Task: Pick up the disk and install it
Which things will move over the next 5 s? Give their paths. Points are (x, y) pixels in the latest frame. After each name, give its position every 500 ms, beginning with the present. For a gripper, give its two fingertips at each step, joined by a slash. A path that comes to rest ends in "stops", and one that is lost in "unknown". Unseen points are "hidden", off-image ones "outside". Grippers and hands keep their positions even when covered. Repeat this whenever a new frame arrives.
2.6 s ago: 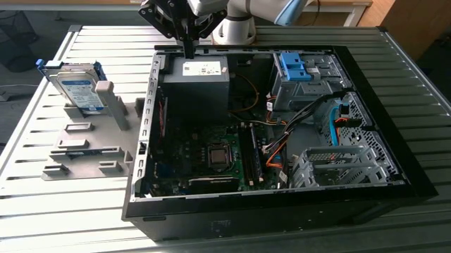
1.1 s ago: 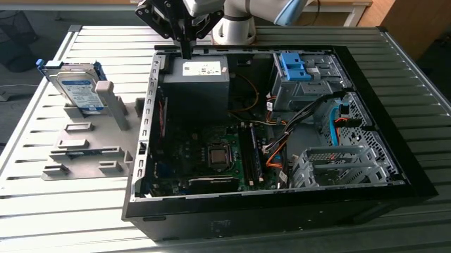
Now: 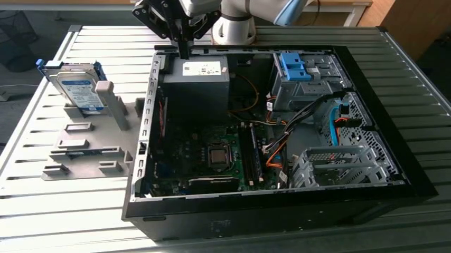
black robot gripper: (183, 58)/(187, 58) (181, 58)/(185, 58) (179, 59)/(184, 59) (178, 59)/(183, 59) (177, 59)/(181, 59) (175, 59)/(180, 59) (171, 59)/(176, 59) (169, 59)/(173, 59) (167, 59)/(171, 59) (165, 59)/(169, 59) (163, 60)/(167, 60)

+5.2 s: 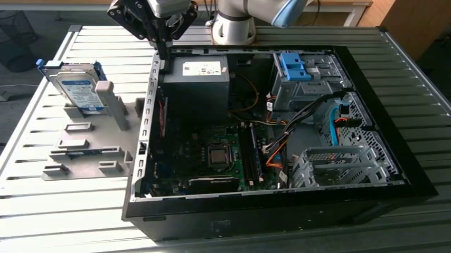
black robot gripper: (162, 60)/(166, 60) (160, 60)/(165, 60) (158, 60)/(163, 60) (157, 60)/(161, 60) (155, 60)/(160, 60) (155, 60)/(159, 60) (154, 60)/(158, 60) (153, 60)/(157, 60) (152, 60)/(156, 60) stops

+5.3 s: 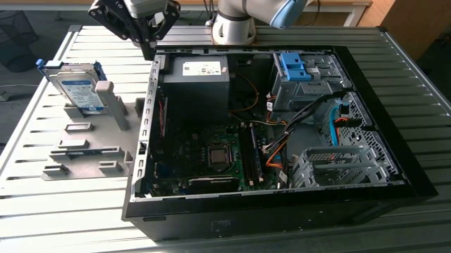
black robot gripper: (147, 60)/(151, 60) (142, 59)/(146, 59) (139, 59)/(143, 59) (139, 59)/(143, 59) (139, 59)/(143, 59) (137, 59)/(141, 59) (132, 59)/(137, 59) (125, 58)/(130, 58) (120, 55)/(124, 56) (117, 54)/(121, 55) (115, 53)/(120, 54)

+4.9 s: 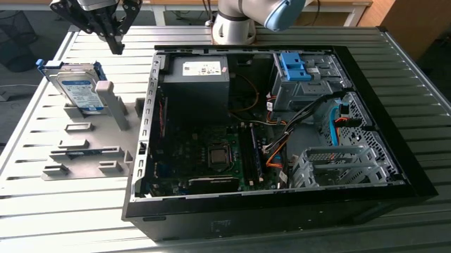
black robot gripper: (116, 53)/(120, 54) (115, 53)/(119, 54) (114, 53)/(118, 54) (111, 53)/(115, 54) (104, 53)/(108, 53) (95, 52)/(99, 53) (89, 52)/(93, 52) (86, 51)/(90, 52) (85, 51)/(89, 52) (83, 51)/(87, 52) (81, 51)/(85, 52)

